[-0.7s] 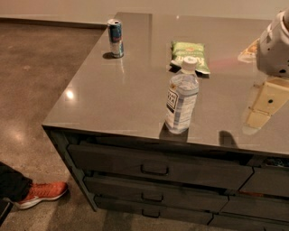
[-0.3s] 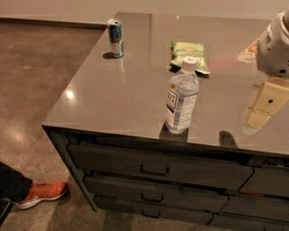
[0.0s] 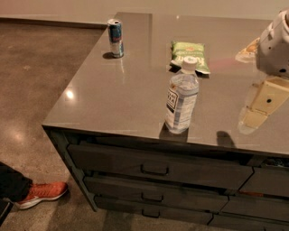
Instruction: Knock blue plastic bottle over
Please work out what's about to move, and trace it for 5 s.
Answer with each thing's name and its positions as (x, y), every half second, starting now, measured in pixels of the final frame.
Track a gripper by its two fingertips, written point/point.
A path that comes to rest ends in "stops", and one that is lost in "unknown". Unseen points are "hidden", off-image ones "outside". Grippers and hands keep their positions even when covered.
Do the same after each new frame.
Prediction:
clear plastic bottle with blue label: (182, 98) (182, 98) (182, 98) (182, 98) (181, 97) (182, 93) (187, 83) (197, 77) (201, 71) (201, 71) (204, 75)
robot gripper: (243, 131)/(237, 58) (220, 129)/(222, 62) (200, 124)/(210, 64) (183, 118)/(196, 67) (175, 110)/(184, 75) (173, 99)/(180, 80) (179, 89)/(184, 74) (188, 83)/(192, 69) (192, 79)/(195, 66) (193, 79)/(195, 67) (195, 83)/(196, 70)

